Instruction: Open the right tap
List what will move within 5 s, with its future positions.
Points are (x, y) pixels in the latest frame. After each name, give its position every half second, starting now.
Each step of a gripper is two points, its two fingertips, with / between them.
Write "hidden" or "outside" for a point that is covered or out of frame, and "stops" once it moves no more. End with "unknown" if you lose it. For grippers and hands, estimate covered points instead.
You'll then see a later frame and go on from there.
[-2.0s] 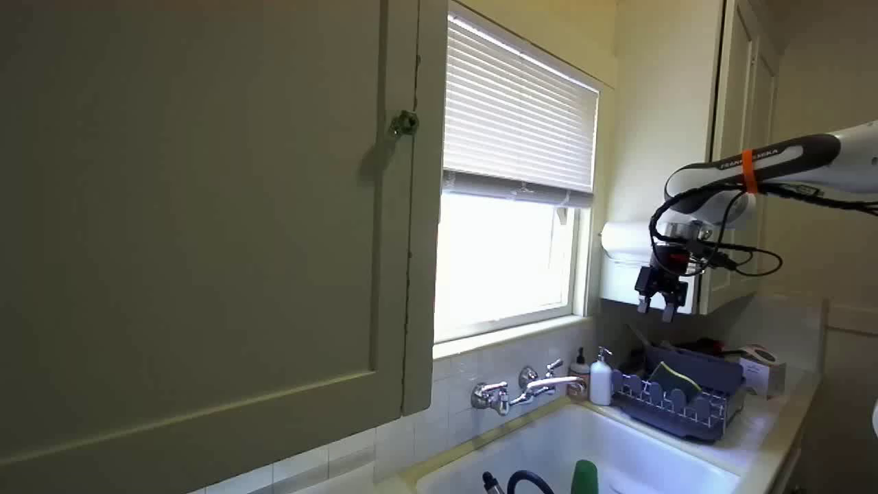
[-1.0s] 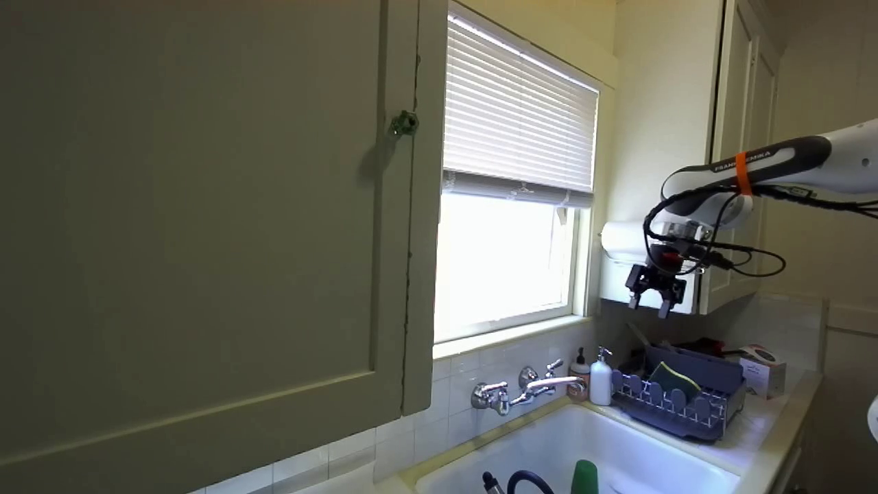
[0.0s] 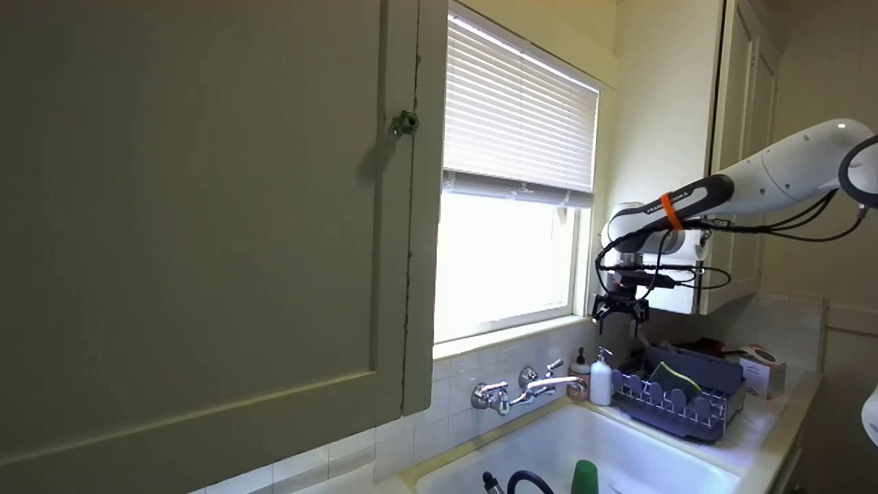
gripper: (633, 336)/(602, 334) (625, 341)/(595, 341) (616, 352)/(592, 356) (595, 365)/(581, 374) (573, 367)/(570, 379) (573, 372)/(570, 384) (574, 379)/(569, 392) (570, 383)/(565, 396) (569, 389)/(567, 400) (574, 389)/(569, 400) (586, 370)/(570, 381)

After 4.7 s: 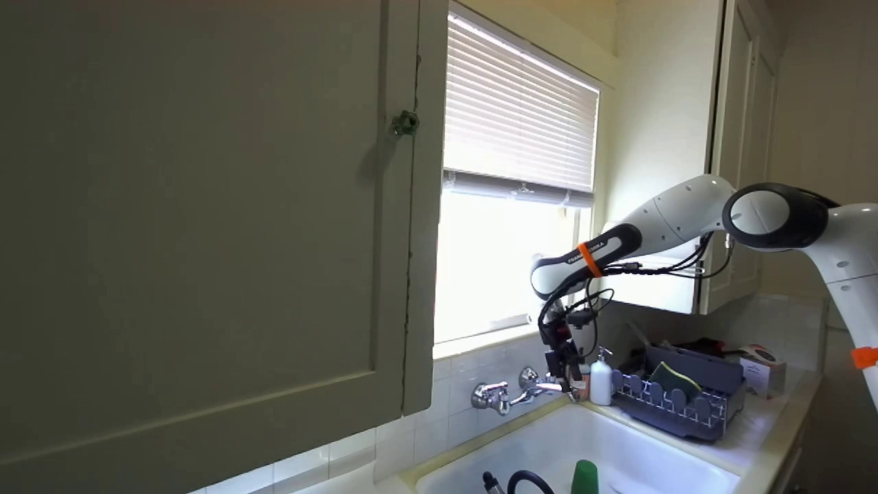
gripper: (579, 381)/(568, 392) (596, 364)/(576, 374) (606, 362)/(578, 367) (605, 355)/(574, 357) (594, 346)/(564, 341) (588, 357)/(559, 350) (584, 364)/(556, 357) (585, 370)/(557, 362) (587, 371)/(558, 364) (580, 365)/(553, 355) (584, 373)/(558, 363)

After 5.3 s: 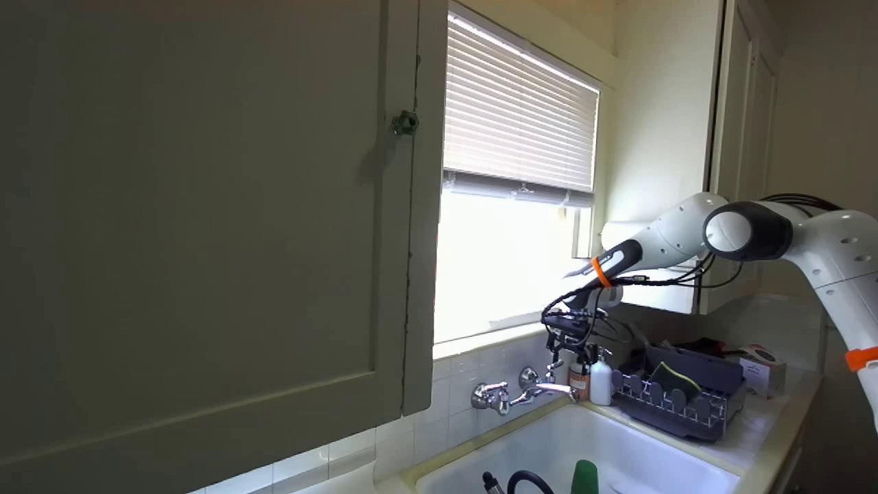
gripper: (584, 375)/(557, 365) (581, 377)/(554, 367) (578, 382)/(552, 371) (576, 382)/(553, 371) (581, 379)/(558, 368) (584, 381)/(560, 370) (581, 387)/(558, 376) stops

